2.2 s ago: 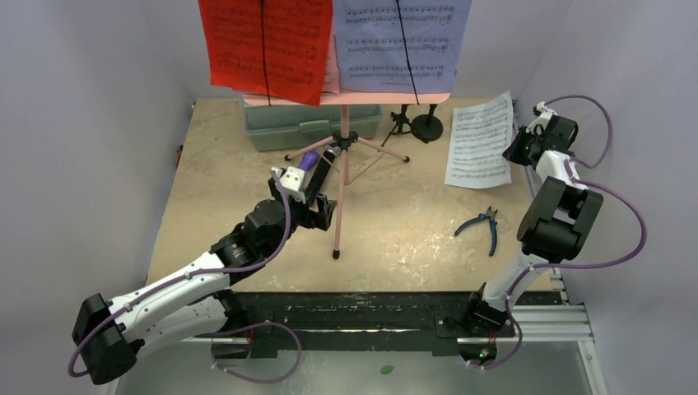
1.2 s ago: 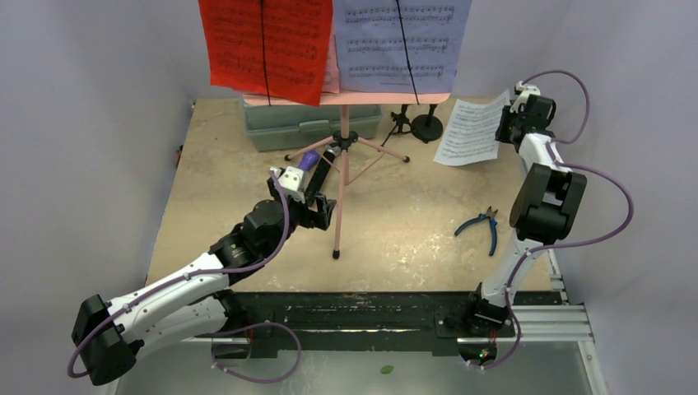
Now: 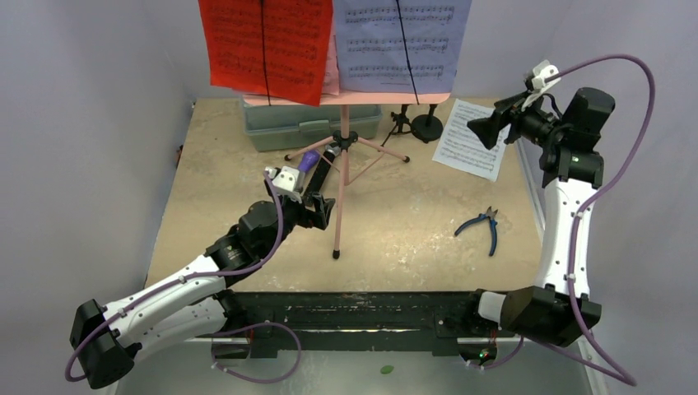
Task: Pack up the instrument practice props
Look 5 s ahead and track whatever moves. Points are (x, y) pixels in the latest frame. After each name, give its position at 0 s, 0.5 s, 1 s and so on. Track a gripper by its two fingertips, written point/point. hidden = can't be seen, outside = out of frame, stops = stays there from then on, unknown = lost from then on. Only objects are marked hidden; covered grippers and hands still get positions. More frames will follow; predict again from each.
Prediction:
lavender sheet music: (399, 45) (399, 45) (399, 45) (399, 45) (400, 47) (401, 48) (401, 48) (402, 49) (411, 49) (437, 49) (466, 51)
robot's right gripper: (469, 122)/(495, 104) (451, 115)/(469, 86) (439, 89)/(454, 70) (442, 90)/(455, 71) (443, 95)/(453, 75) (434, 90)/(442, 73) (433, 74)/(437, 67) (435, 69)/(436, 69) (442, 70)/(443, 70) (478, 65)/(479, 65) (496, 68)/(496, 68)

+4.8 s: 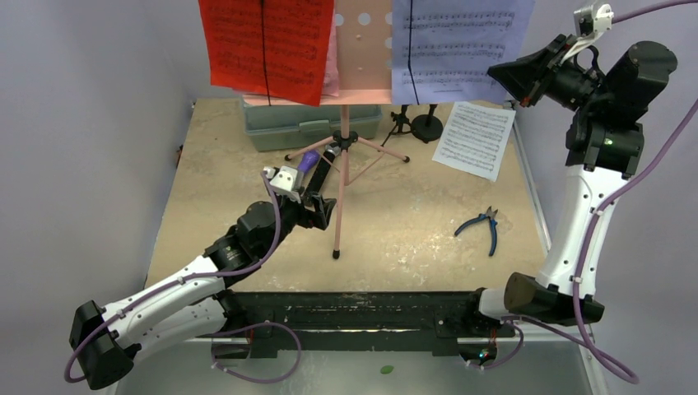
lavender sheet music: (458, 50) (484, 53) (484, 79) (468, 115) (470, 125) (477, 137) stops
robot's right gripper: (491, 67)/(492, 66) (506, 75)/(506, 75) (511, 85)/(512, 84) (510, 93)/(511, 93) (497, 148)/(497, 148) (497, 164)/(498, 165) (487, 159)/(489, 159) (495, 151)/(498, 151) (489, 154)/(512, 153) (484, 147)/(510, 144) (464, 156)/(488, 143)

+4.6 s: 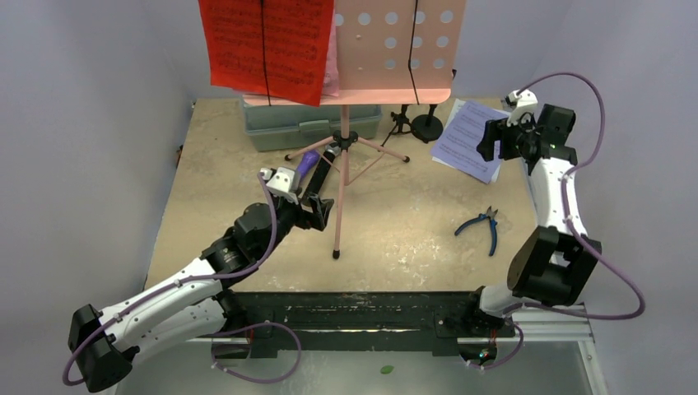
robot's left gripper: (302, 189)/(333, 199) (303, 189)/(333, 201) (302, 172)/(334, 187) (294, 131)/(329, 149) (319, 89)/(354, 99) (272, 87)/(310, 96) (264, 122)/(299, 132) (264, 161)/(295, 168) (265, 179)/(296, 185) stops
robot's right gripper: (478, 147)/(503, 142) (456, 167)/(479, 153) (447, 182)/(464, 166) (445, 189)/(462, 171) (444, 193)/(458, 173) (439, 196)/(451, 173) (410, 200)/(412, 165) (360, 171)/(361, 121) (313, 141)/(321, 95) (308, 114)/(327, 74) (304, 106)/(326, 71)

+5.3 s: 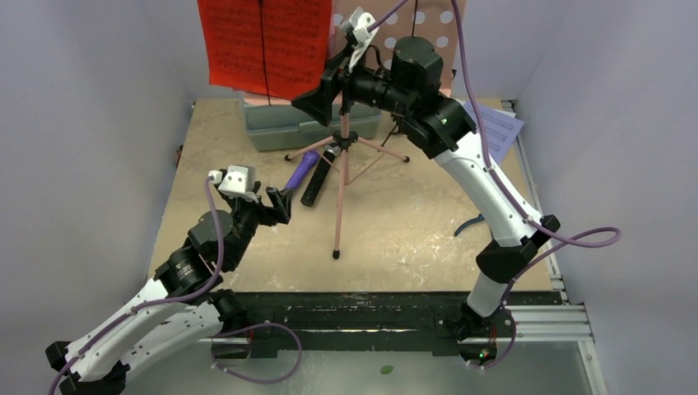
red sheet music: (266, 46) (269, 48) (273, 49) (296, 42) (316, 35) (332, 38) (333, 109) (392, 185) (406, 215) (428, 194) (436, 177)
pink sheet music: (281, 47) (281, 47) (281, 47) (292, 48) (297, 48) stops
robot's left gripper: (262, 182)/(292, 187) (261, 182)/(292, 187) (260, 183)/(291, 188) (262, 183)/(292, 189) (263, 184)/(293, 189) (265, 184)/(294, 190) (265, 184)/(296, 190) (279, 184)/(311, 191) (298, 185)/(331, 201) (292, 185)/(324, 205) (293, 187)/(325, 207)
robot's right gripper: (293, 98)/(313, 71) (293, 61)/(305, 45) (298, 33)/(299, 33) outside outside outside (400, 60)/(400, 59) (434, 141)/(434, 140) (448, 186)/(448, 185) (454, 173)/(455, 172) (455, 162)/(455, 162)

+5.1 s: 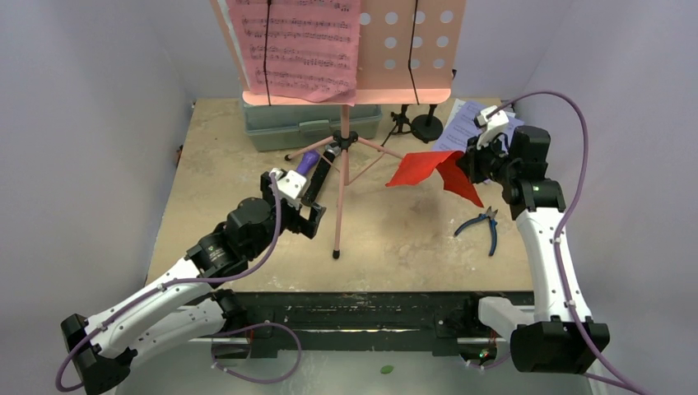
red sheet music: (438, 172) (456, 165) (461, 166) (474, 135) (476, 139) (476, 145) (476, 151) stops
robot's left gripper: (294, 187)/(325, 208) (292, 186)/(323, 206) (290, 185)/(322, 204) (290, 185)/(321, 203) (289, 184)/(320, 203) (289, 184)/(320, 203) (293, 185)/(323, 205) (303, 159)/(332, 177) (299, 145)/(330, 161) (296, 186)/(327, 202) (283, 187)/(315, 202)
robot's right gripper: (457, 161)/(458, 161) (471, 152)/(471, 152) (477, 151)/(477, 151) (492, 149)/(492, 150) (497, 144)/(501, 145) (486, 138)/(510, 145) (468, 142)/(495, 136) (444, 186)/(467, 168) (447, 184)/(468, 156) (400, 190)/(406, 148) (353, 161)/(362, 115)

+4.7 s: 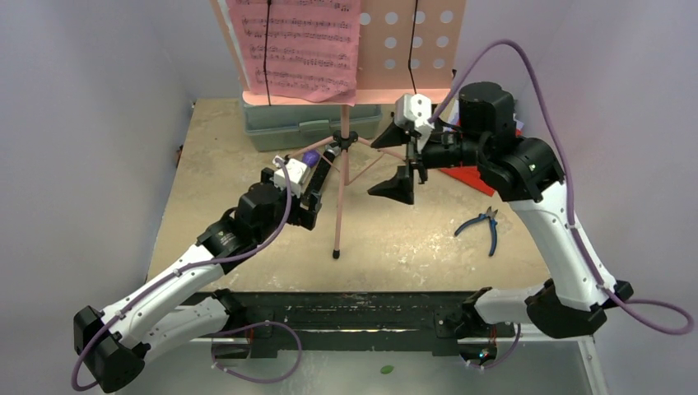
pink sheet music: (298, 48) (298, 48) (298, 48) (295, 48) (294, 48) (294, 48) (293, 49) (291, 49) (301, 46) (321, 39) (341, 36)
robot's right gripper: (369, 188)/(373, 144) (350, 143)/(363, 96) (341, 124)/(358, 79) (333, 118)/(351, 74) (329, 101)/(354, 67) (327, 92)/(351, 69) (325, 82)/(346, 66) (326, 72)/(339, 60) (325, 57)/(331, 52) (335, 46)/(335, 45) (384, 24)/(385, 24)

